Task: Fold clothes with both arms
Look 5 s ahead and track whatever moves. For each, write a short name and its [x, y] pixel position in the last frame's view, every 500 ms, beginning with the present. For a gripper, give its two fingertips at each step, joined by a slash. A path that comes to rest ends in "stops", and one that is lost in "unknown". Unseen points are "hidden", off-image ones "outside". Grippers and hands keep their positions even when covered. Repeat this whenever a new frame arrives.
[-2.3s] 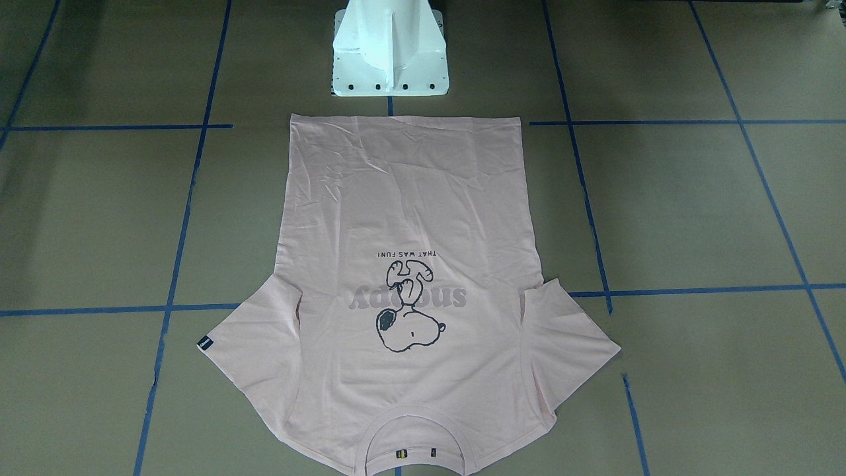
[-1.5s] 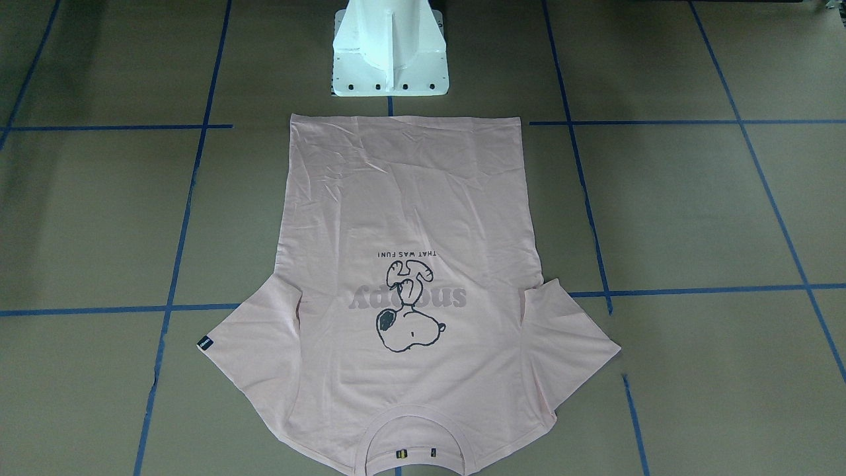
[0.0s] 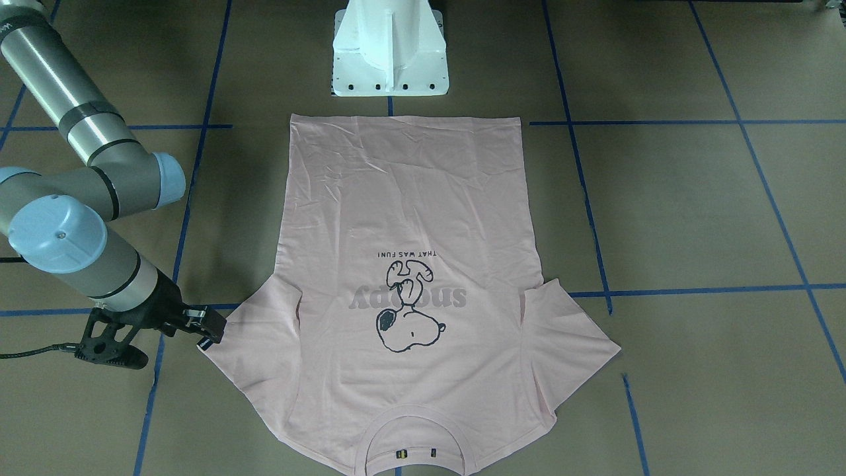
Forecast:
robot's left gripper: outside outside outside outside outside outside outside/[802, 202] [732, 277]/[686, 266] [659, 323]/[612, 319] [630, 340]/[592, 337] [626, 347]/[596, 345]
robot's right gripper: [219, 339]/[176, 334] [223, 351]/[186, 345] [219, 351]/[192, 347] [214, 350]/[213, 350] [286, 343]/[285, 343] [322, 359]/[318, 359] [353, 362]/[316, 355] [366, 307]/[319, 303] [343, 249]/[300, 249] [339, 241]/[297, 243] [337, 242]/[295, 243]

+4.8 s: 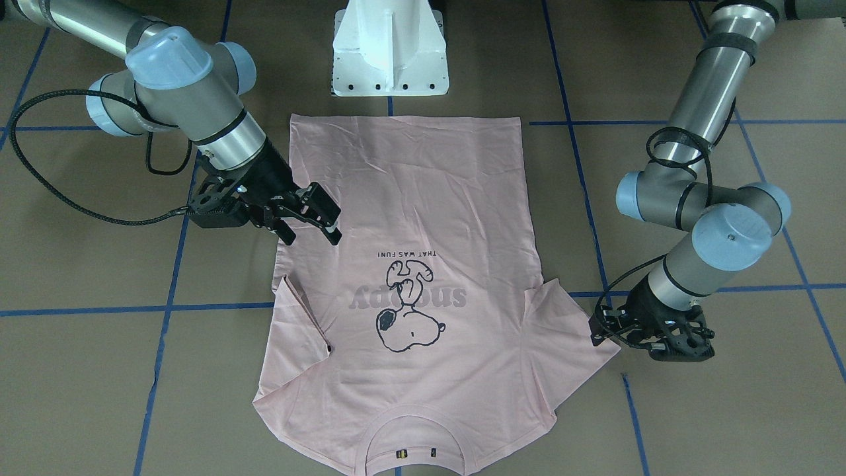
robot's left gripper: [628, 345]/[595, 344] [614, 348]/[606, 347] [598, 350]/[597, 350] [532, 342]/[532, 342] [494, 356]/[494, 356] [495, 354]/[487, 354] [532, 304]/[489, 304] [533, 252]/[492, 248] [541, 221]/[501, 215] stops
robot's right gripper: [338, 242]/[295, 243] [337, 242]/[295, 243] [337, 242]/[295, 243] [337, 242]/[294, 243] [336, 242]/[294, 243] [335, 243]/[293, 243] [333, 235]/[293, 232] [336, 173]/[303, 169] [324, 129]/[299, 122] [315, 121]/[291, 110] [308, 122]/[287, 112]

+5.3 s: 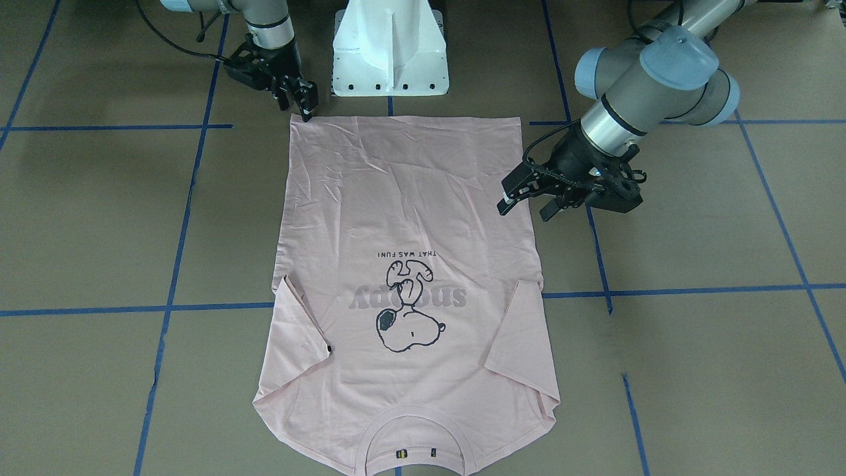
robot's left gripper: [540, 219]/[501, 213] [541, 219]/[502, 213] [541, 219]/[502, 212] [516, 189]/[479, 185] [507, 143]/[473, 145] [508, 119]/[478, 128] [519, 119]/[495, 129] [522, 120]/[498, 130] [523, 122]/[501, 132] [525, 122]/[506, 130] [522, 123]/[510, 129]

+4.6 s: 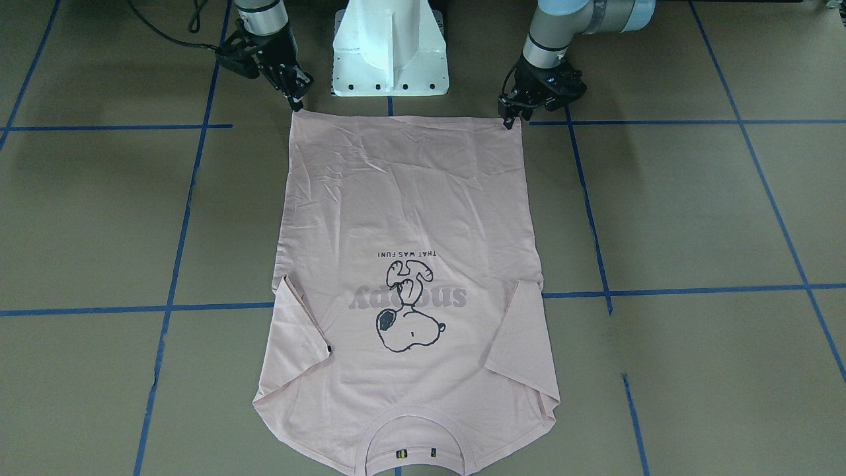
pink Snoopy T-shirt: [407, 297] [406, 293] [404, 288] [403, 284] [402, 282] [405, 309] [407, 323] [409, 335] stops
robot's left gripper: [525, 122]/[507, 130] [519, 124]/[512, 127] [507, 111]/[507, 112] [499, 90]/[498, 90] [501, 117]/[501, 117] [529, 224]/[529, 224] [565, 322]/[564, 322] [564, 361]/[564, 361] [565, 369]/[564, 370] stops
robot's right gripper: [299, 111]/[299, 111] [299, 111]/[299, 111] [294, 108]/[293, 107] [274, 87]/[274, 87] [285, 128]/[284, 127] [275, 240]/[275, 240] [261, 339]/[260, 338] [273, 377]/[273, 376] [271, 380]/[270, 379] [264, 387]/[263, 386] [259, 390]/[258, 390]

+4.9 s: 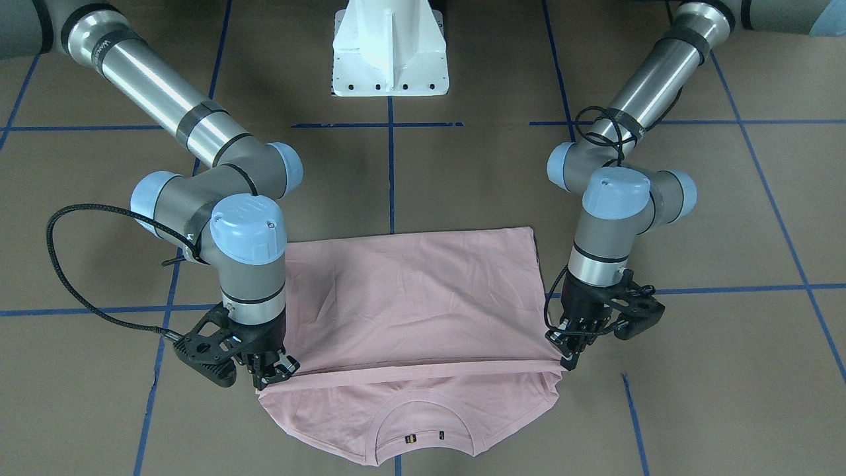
pink Snoopy T-shirt: [410, 340] [410, 340] [410, 341] [410, 341] [410, 341] [410, 341] [410, 341] [407, 336] [391, 311] [376, 285] [360, 251]
robot's left gripper: [568, 369]/[567, 369] [567, 368]/[567, 369] [571, 362]/[557, 369] [573, 334]/[538, 341] [569, 329]/[537, 334] [569, 328]/[537, 334] [569, 328]/[537, 334] [568, 328]/[536, 333] [567, 328]/[535, 333] [563, 327]/[531, 331] [550, 319]/[517, 322]
robot's right gripper: [261, 389]/[260, 388] [258, 394]/[255, 392] [276, 397]/[251, 381] [298, 316]/[256, 298] [292, 249]/[257, 234] [291, 258]/[263, 244] [290, 263]/[263, 249] [287, 263]/[264, 250] [279, 252]/[278, 252] [277, 188]/[277, 187] [285, 94]/[285, 94]

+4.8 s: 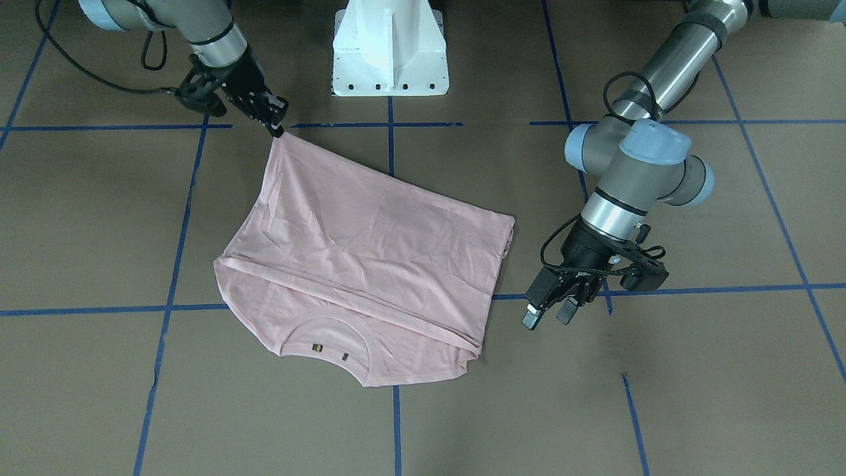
pink Snoopy T-shirt: [368, 271] [351, 227] [345, 212] [345, 212] [345, 212] [345, 212] [345, 212] [349, 213] [360, 224] [378, 251] [389, 266]
robot's left gripper: [560, 325]/[528, 328] [523, 302]/[490, 302] [491, 226]/[458, 230] [493, 188]/[462, 196] [495, 185]/[468, 194] [492, 187]/[470, 194] [488, 193]/[477, 197] [486, 196]/[485, 196] [502, 217]/[502, 217] [499, 311]/[499, 311] [522, 376]/[520, 377]
robot's right gripper: [280, 137]/[280, 137] [296, 66]/[291, 65] [307, 84]/[280, 76] [276, 127]/[244, 119] [266, 149]/[230, 142] [266, 155]/[230, 147] [265, 161]/[229, 152] [264, 163]/[228, 154] [262, 166]/[227, 157] [265, 168]/[229, 159] [278, 168]/[242, 160]

